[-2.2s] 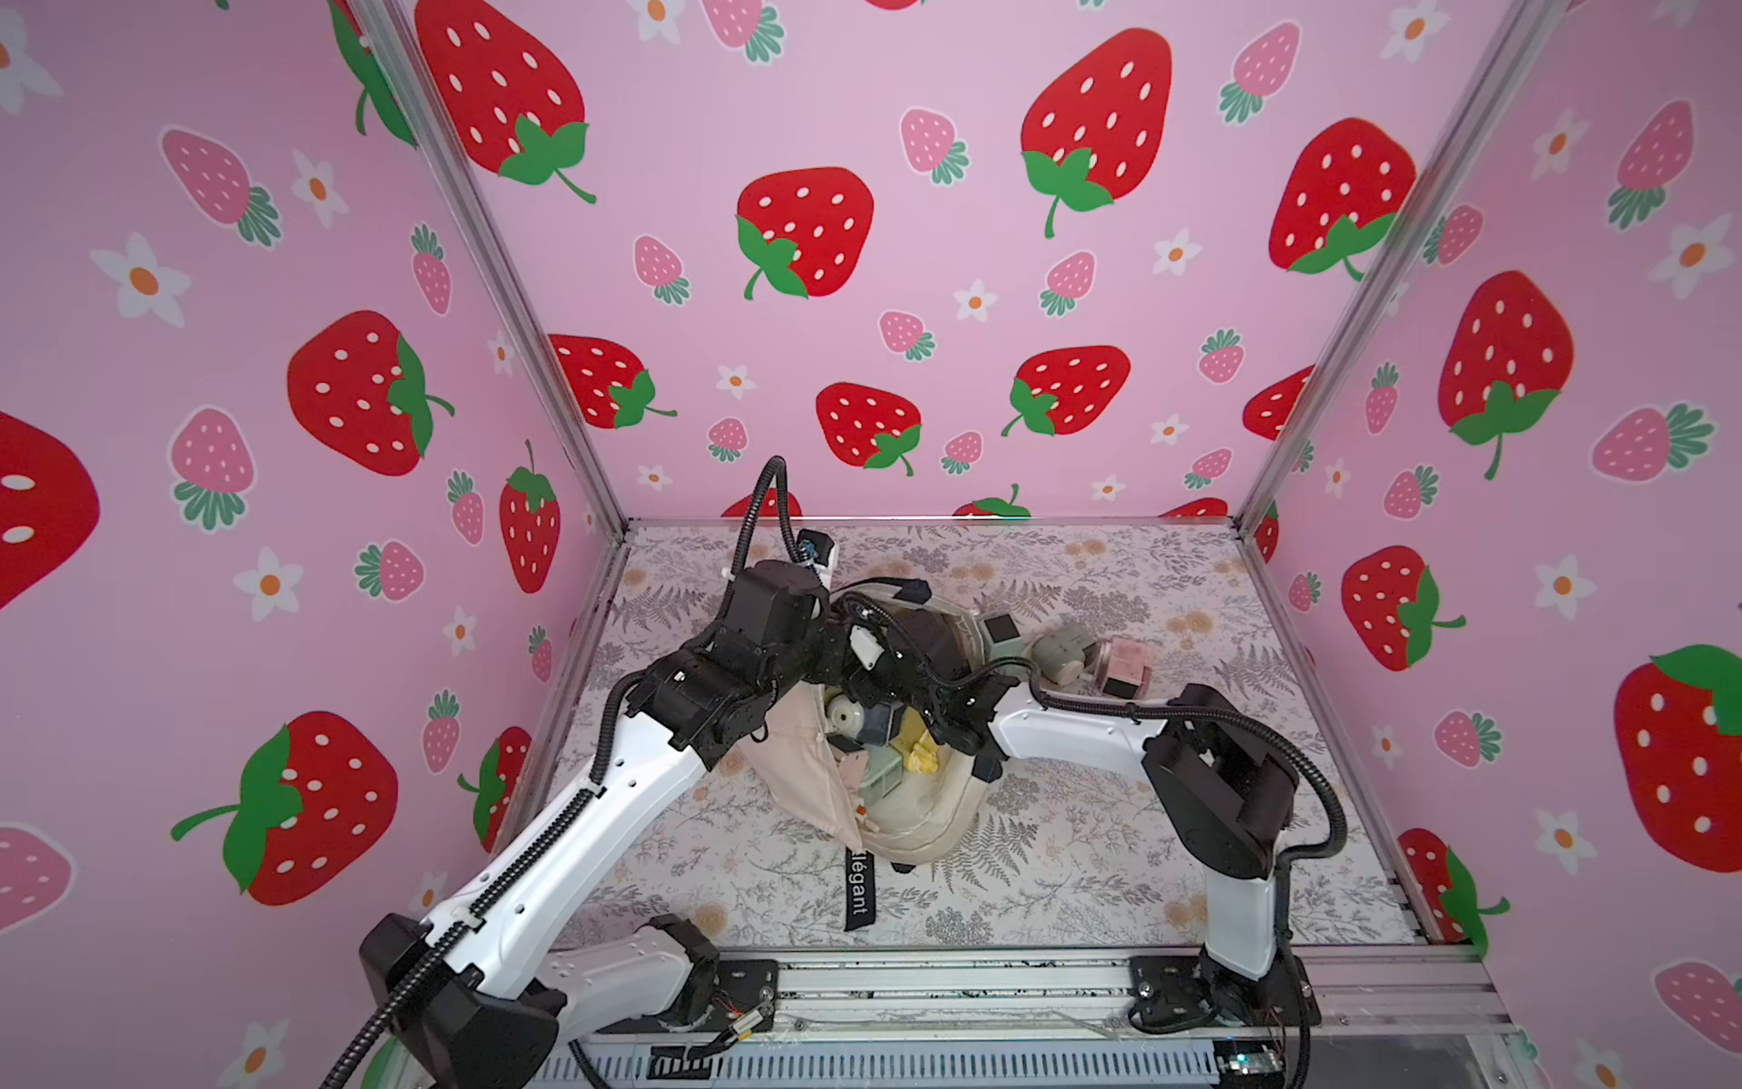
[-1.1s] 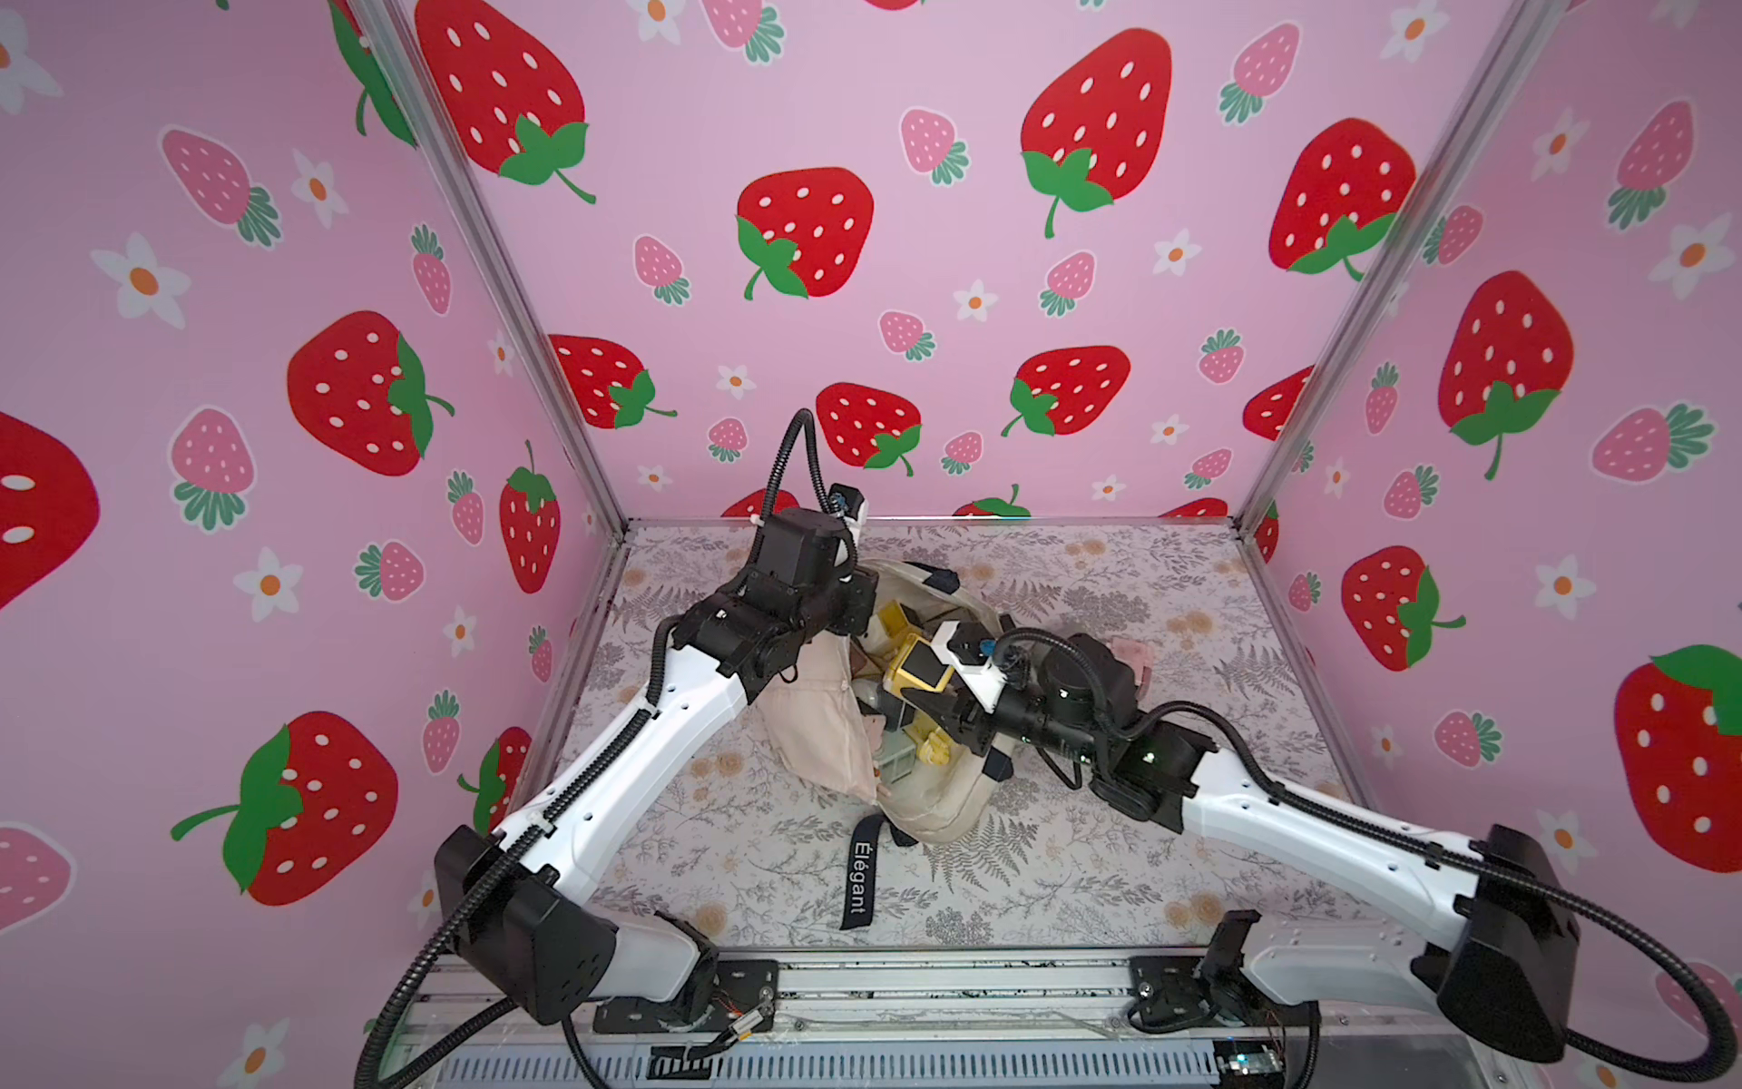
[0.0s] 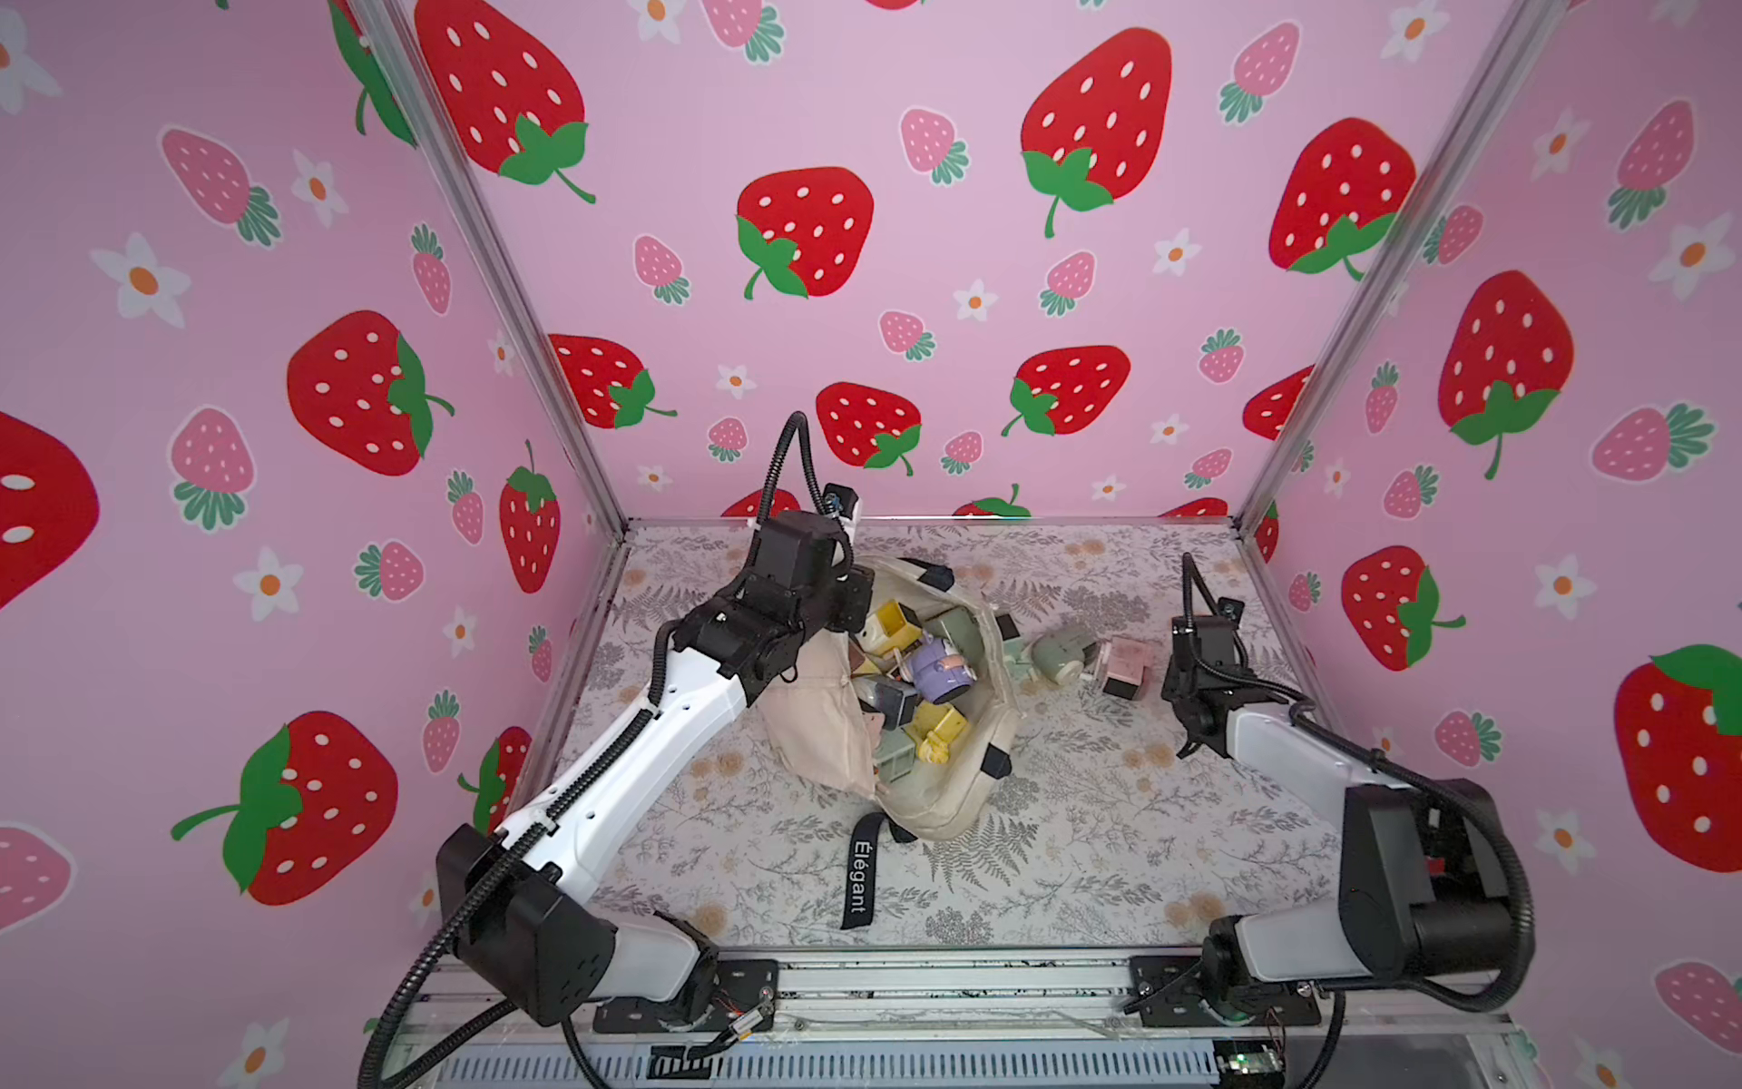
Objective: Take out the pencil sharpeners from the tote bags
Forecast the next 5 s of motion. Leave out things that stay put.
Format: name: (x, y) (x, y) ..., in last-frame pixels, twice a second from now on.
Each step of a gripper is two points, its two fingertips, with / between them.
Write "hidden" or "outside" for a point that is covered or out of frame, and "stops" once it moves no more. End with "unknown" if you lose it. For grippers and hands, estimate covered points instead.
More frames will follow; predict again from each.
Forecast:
robot's left gripper: (853, 568)/(853, 568) (853, 568)/(853, 568) (852, 568)/(852, 568) (851, 567)/(851, 567) (818, 566)/(818, 566) stops
robot's right gripper: (1195, 668)/(1228, 679) (1176, 648)/(1207, 659) (1161, 643)/(1193, 652) (1149, 642)/(1194, 655) (1057, 638)/(1102, 634) (999, 670)/(1037, 653) (930, 710)/(961, 676) (879, 684)/(929, 649) (891, 674)/(946, 638) (890, 670)/(938, 638) (896, 679)/(936, 650)

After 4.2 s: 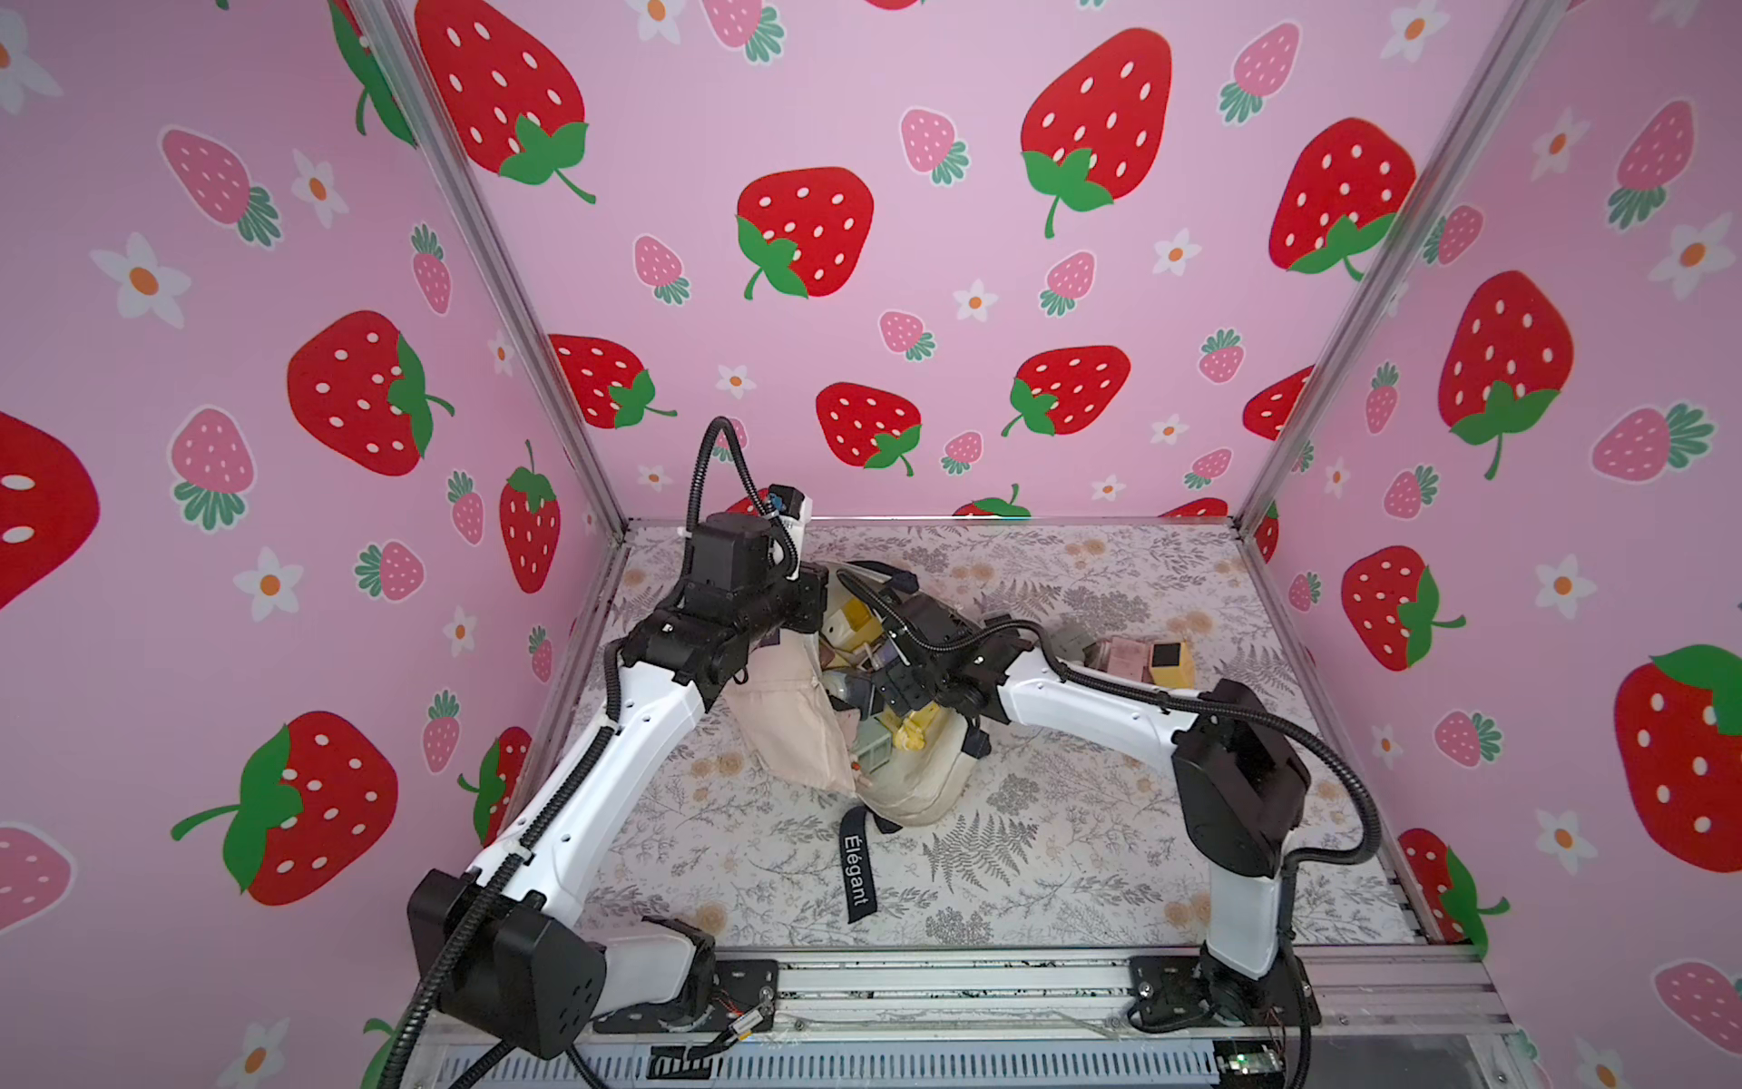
purple pencil sharpener: (901, 662) (908, 664) (915, 666) (986, 634) (1078, 591) hidden hidden hidden hidden hidden (1198, 637)
robot's right gripper: (889, 674)/(943, 639) (892, 670)/(932, 644) (899, 687)/(940, 655) (939, 675)/(982, 640) (1084, 602)/(1138, 602) (1190, 625)/(1237, 650) (1203, 638)/(1246, 667) (1188, 630)/(1228, 659) (1178, 622)/(1224, 656) (1171, 611)/(1225, 646) (1052, 662)/(1109, 667)

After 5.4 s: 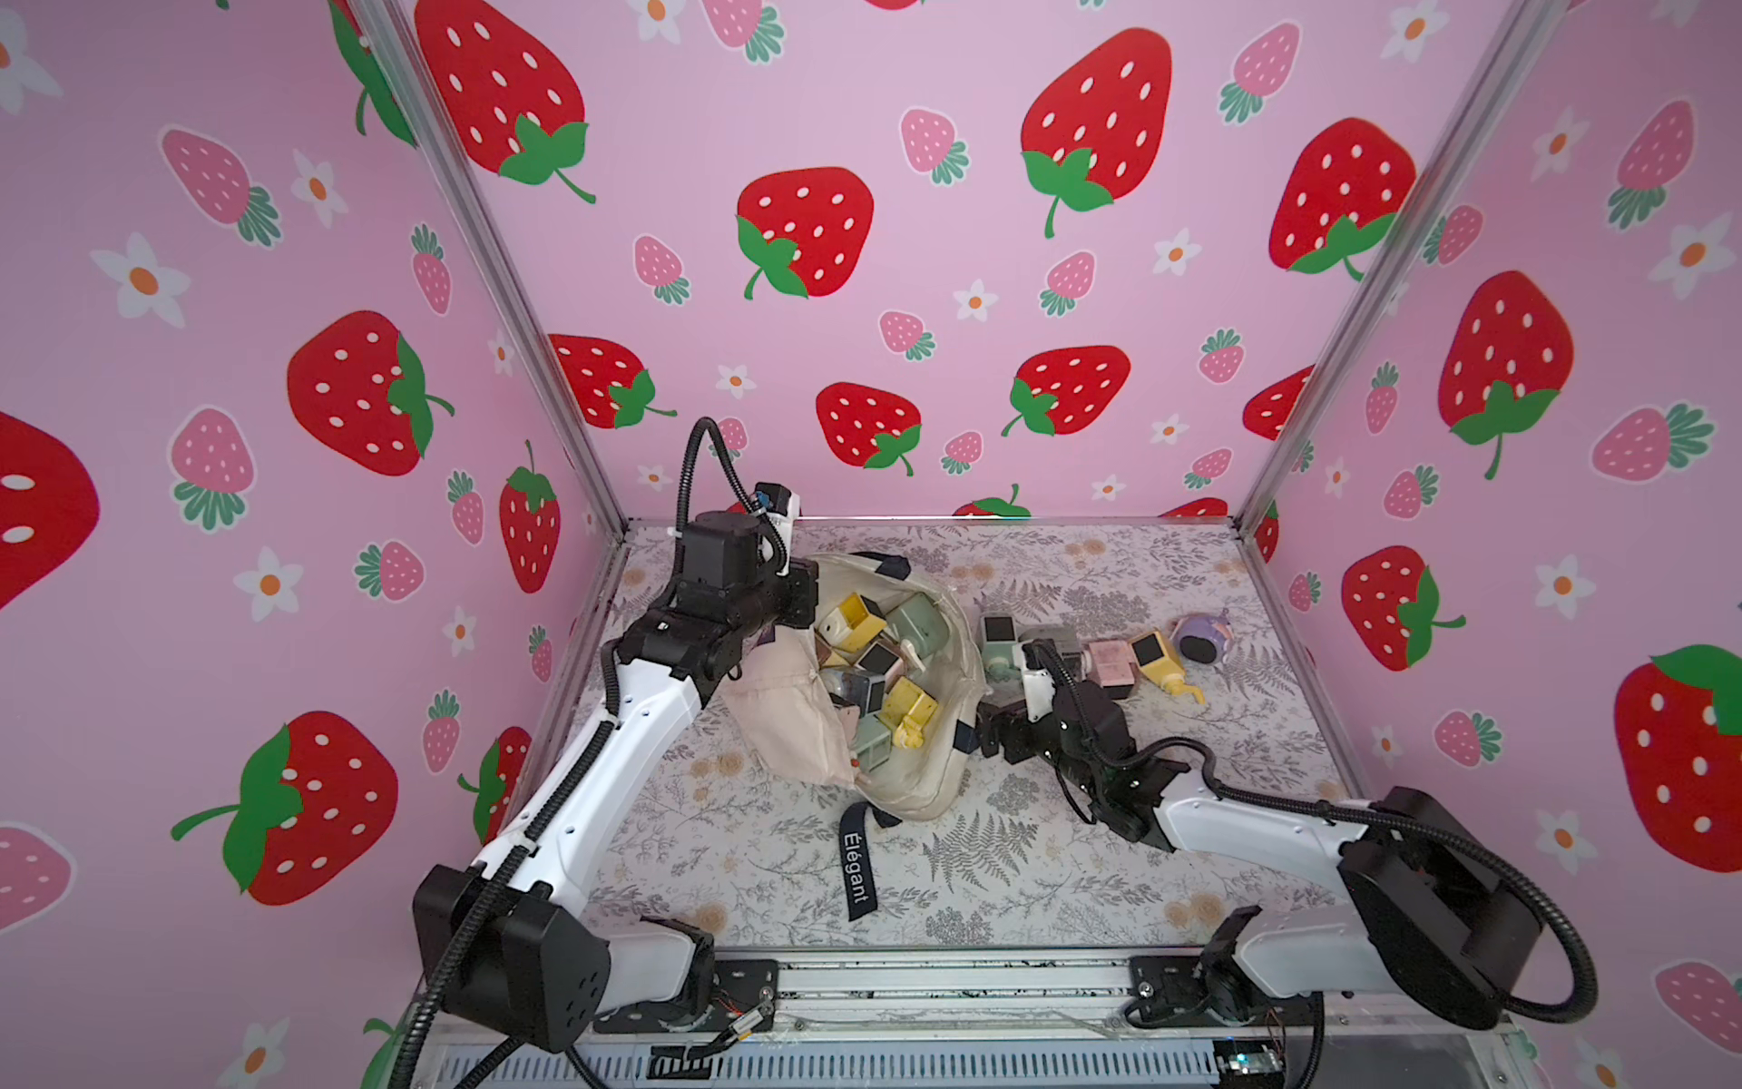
pale pink pencil sharpener: hidden hidden hidden hidden hidden (841, 732) (845, 734) (857, 738) (871, 724) (945, 695) (1088, 649)
robot's right gripper: (970, 701)/(1021, 687) (912, 728)/(960, 686) (846, 716)/(893, 672) (806, 728)/(846, 688) (779, 741)/(815, 698) (806, 758)/(837, 720) (819, 754)/(842, 725) (843, 755)/(865, 728) (851, 738)/(874, 711) (916, 711)/(941, 678) (1062, 644)/(1101, 639)

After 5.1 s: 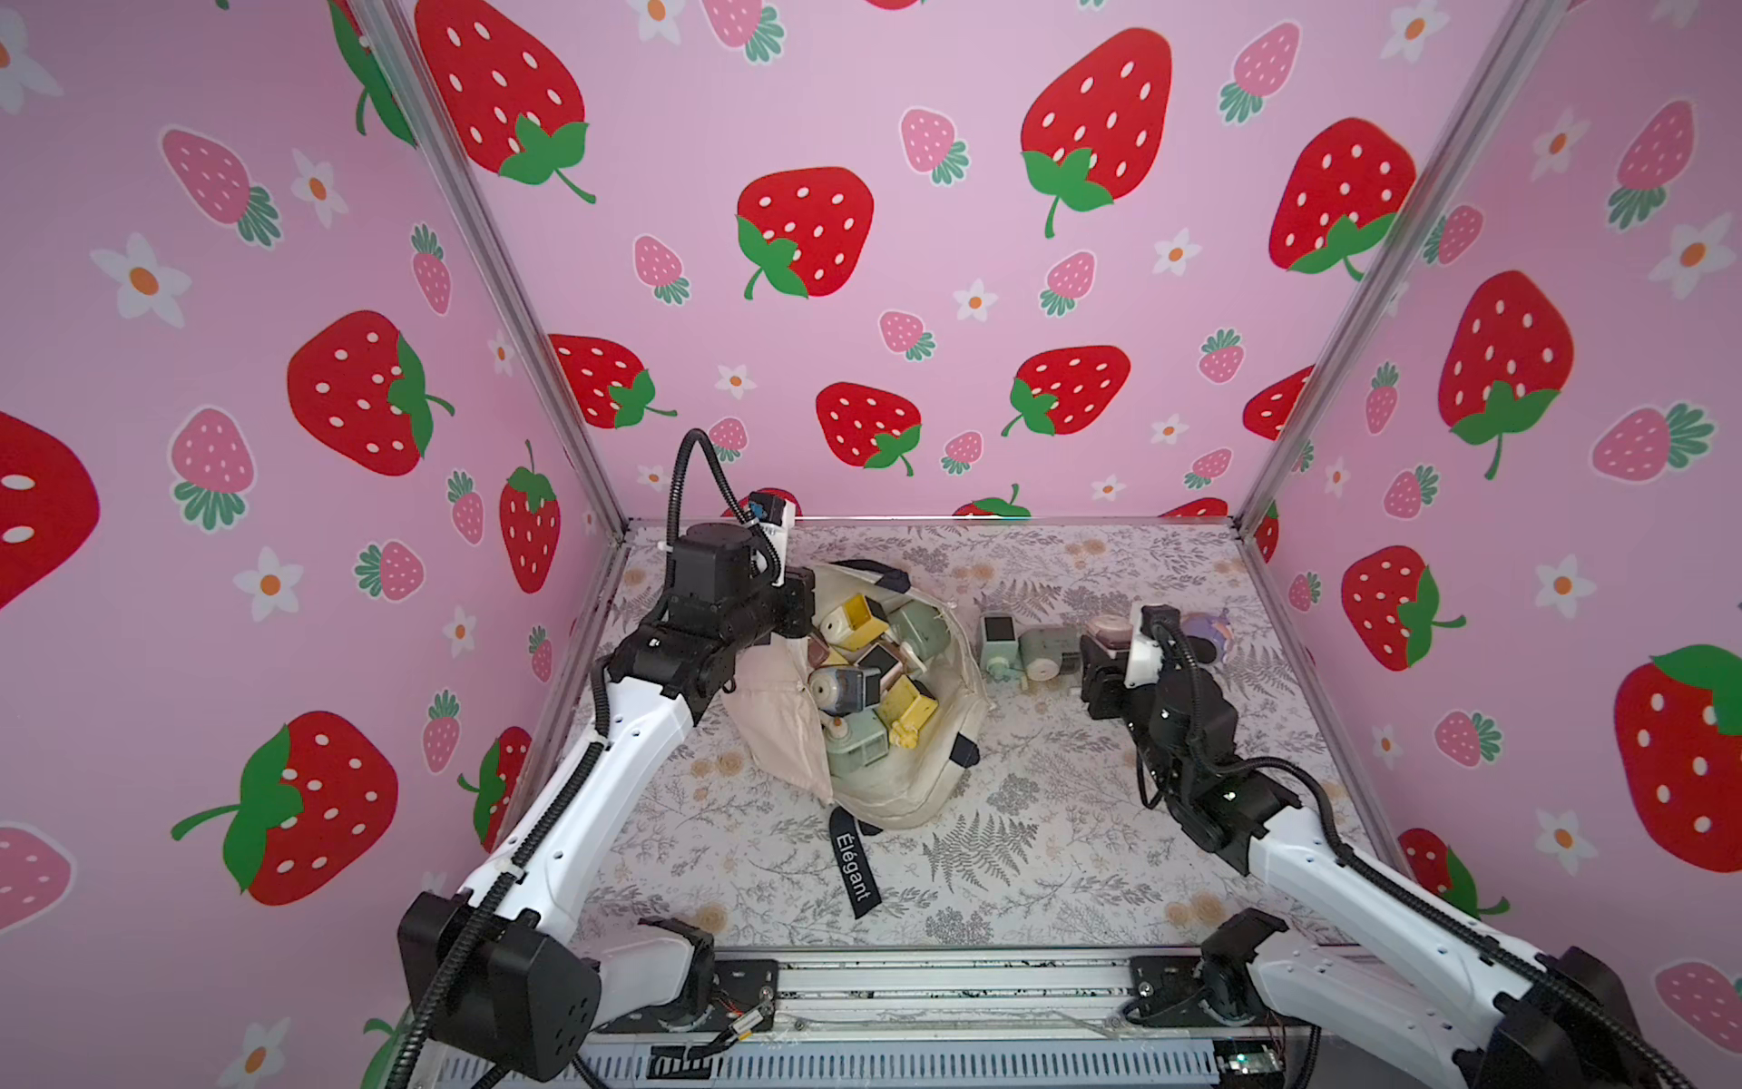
pale pink pencil sharpener: (1108, 643) hidden hidden hidden hidden hidden (1258, 705) stops
robot's right gripper: (1082, 638)/(1122, 638) (1230, 649)/(1264, 674) (1250, 674)/(1274, 704) (1236, 656)/(1254, 688) (1228, 640)/(1256, 691) (1203, 615)/(1243, 656) (1101, 651)/(1148, 666) (1016, 666)/(1061, 658) (961, 691)/(1001, 662) (896, 705)/(934, 665) (861, 709)/(900, 673)

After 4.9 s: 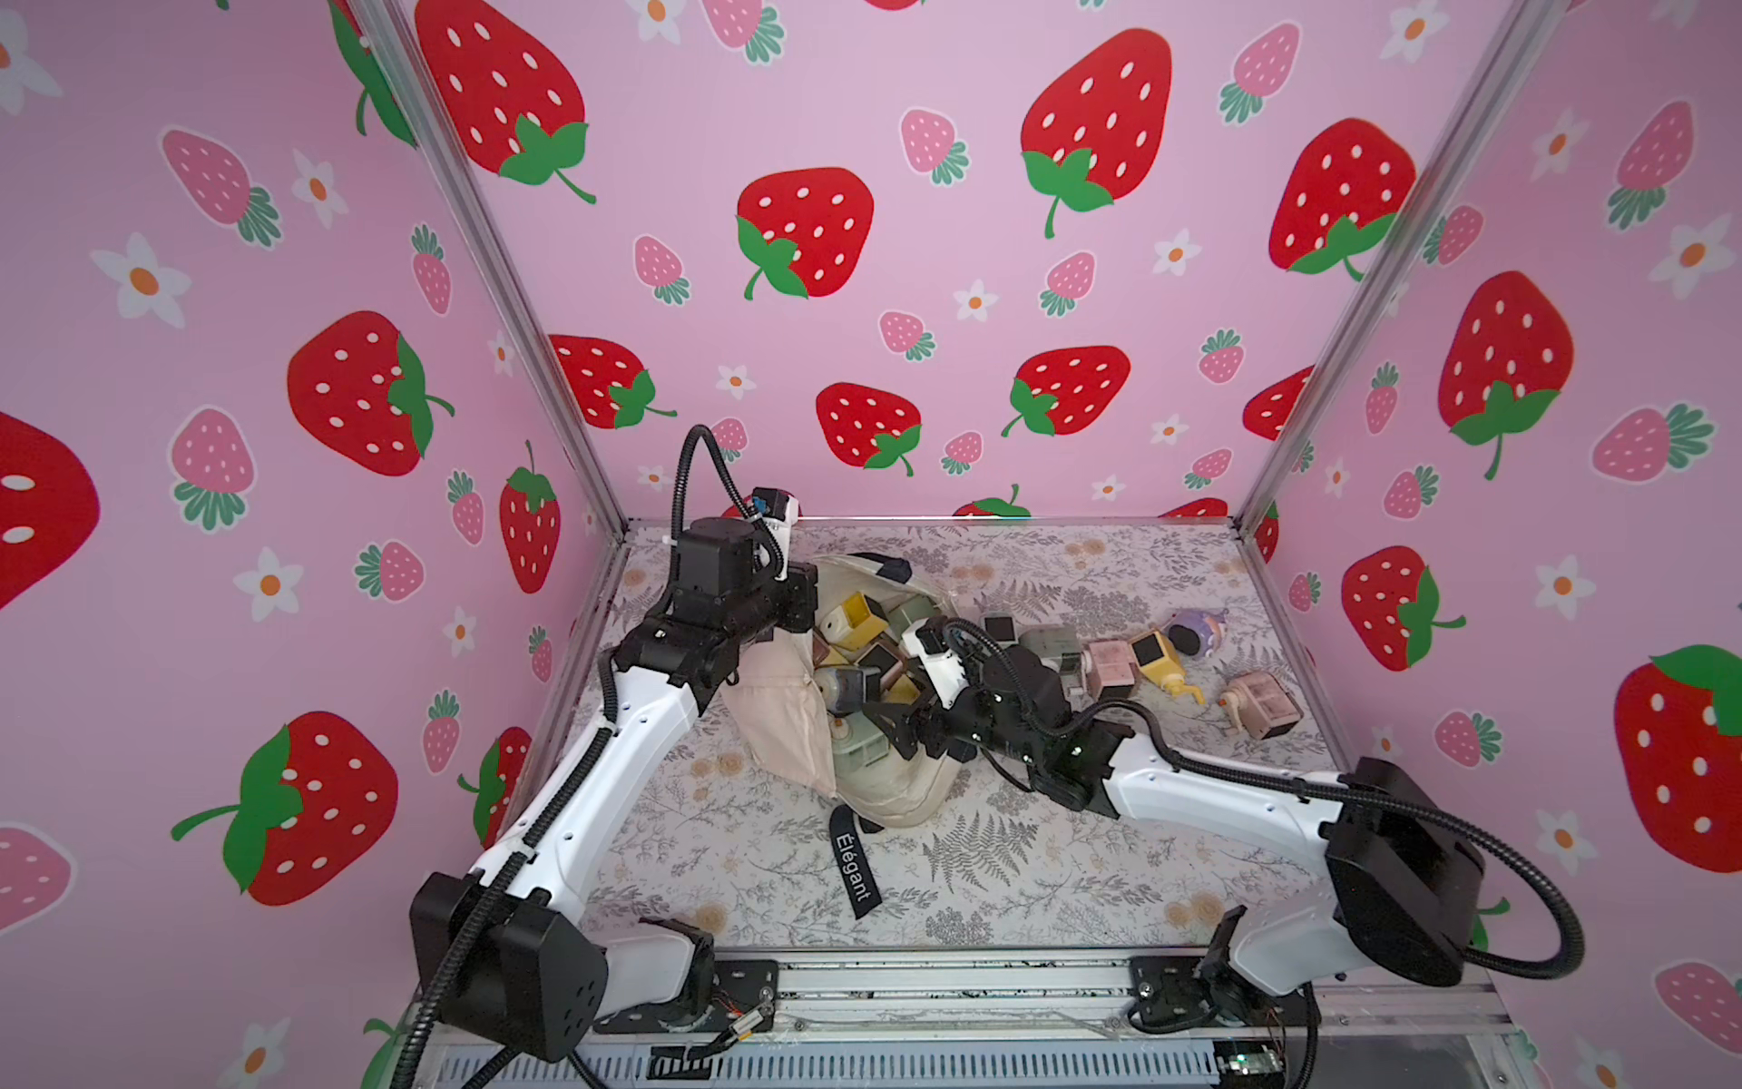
blue-grey pencil sharpener: (846, 689) (846, 689) (846, 689) (846, 689) (846, 689) (846, 689) (846, 689) (846, 689) (853, 687) (865, 686) (888, 686)
robot's right gripper: (865, 708)/(903, 671) (839, 718)/(877, 674) (838, 720)/(872, 663) (843, 709)/(874, 654) (839, 709)/(869, 656) (836, 706)/(862, 660) (836, 703)/(858, 663) (843, 706)/(865, 671) (852, 708)/(874, 675) (864, 709)/(885, 678) (885, 714)/(907, 682)

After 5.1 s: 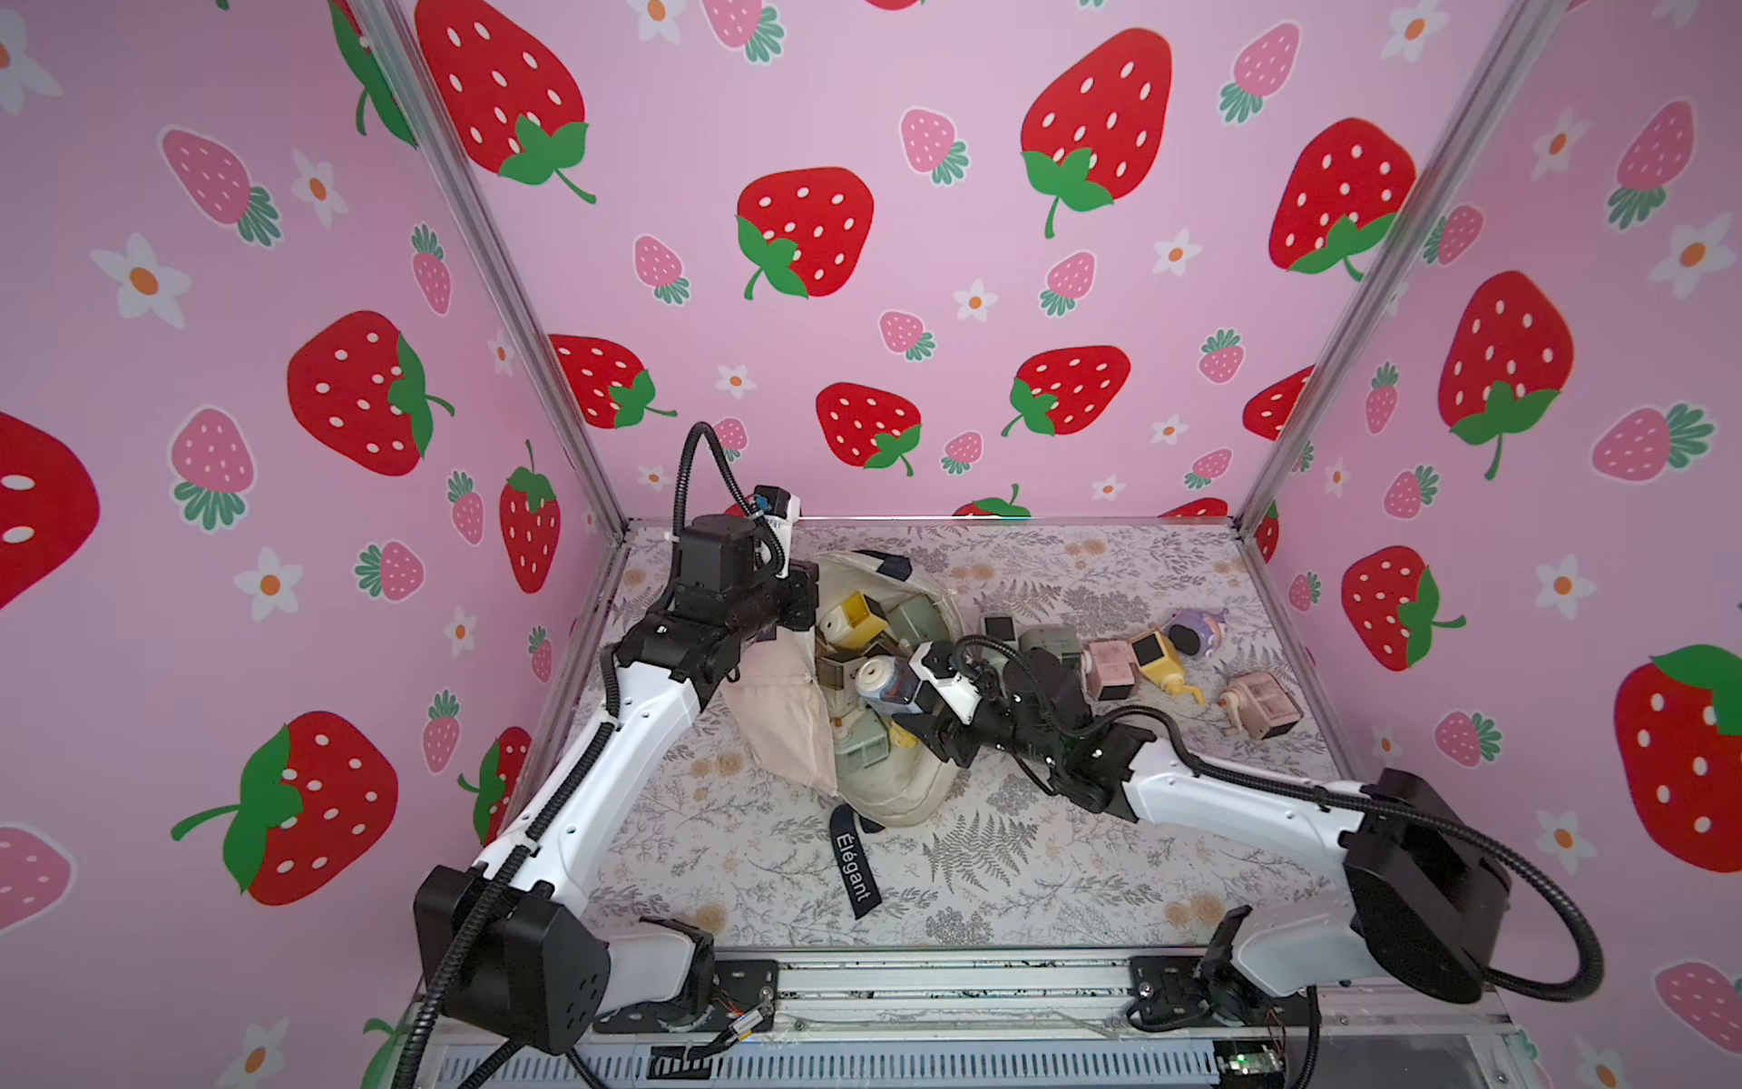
blue-grey pencil sharpener: (893, 686) (961, 706) (1018, 706) (1012, 708) (998, 674) stops
robot's right gripper: (893, 716)/(915, 684) (949, 741)/(971, 704) (1020, 741)/(1051, 712) (1004, 732)/(1038, 713) (981, 693)/(1012, 682) (969, 689)/(1004, 678) (971, 693)/(1017, 678) (986, 672)/(1030, 646) (905, 708)/(943, 663) (863, 730)/(903, 687) (875, 715)/(925, 677)

